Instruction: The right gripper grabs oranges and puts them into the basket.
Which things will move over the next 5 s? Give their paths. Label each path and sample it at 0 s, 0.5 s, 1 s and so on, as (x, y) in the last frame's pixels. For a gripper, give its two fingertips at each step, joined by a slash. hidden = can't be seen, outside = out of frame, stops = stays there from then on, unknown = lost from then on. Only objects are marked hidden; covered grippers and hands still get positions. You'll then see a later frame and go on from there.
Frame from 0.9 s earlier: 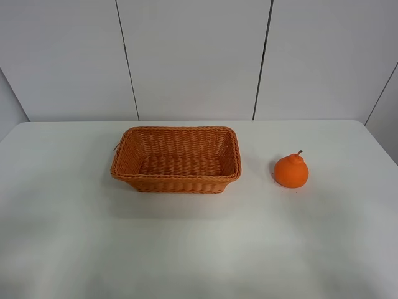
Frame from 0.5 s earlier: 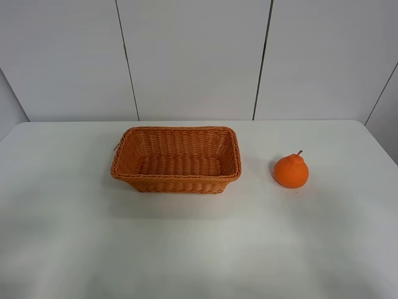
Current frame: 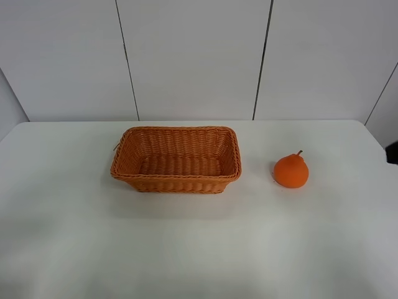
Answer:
orange with stem: (291, 171) (291, 171) (291, 171) (291, 172) (290, 172) (287, 147) (249, 123) (207, 134) (191, 154) (190, 161) (188, 163)
right gripper: (389, 162)/(397, 161) (313, 142)/(358, 139) (282, 157)/(319, 152) (286, 170)/(312, 164) (290, 179)/(306, 171) (289, 154)/(302, 145) (252, 129)/(264, 120) (210, 142)/(219, 132) (186, 165)/(207, 152) (179, 150)/(210, 135) (180, 120)/(216, 106)

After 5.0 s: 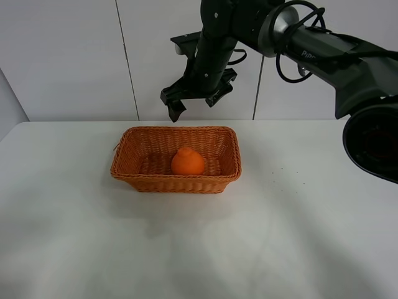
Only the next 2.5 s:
right gripper: (174, 122)/(210, 107) (252, 101)/(288, 95) (292, 106)/(335, 102) (331, 123)/(384, 121) (375, 230)/(397, 229) outside

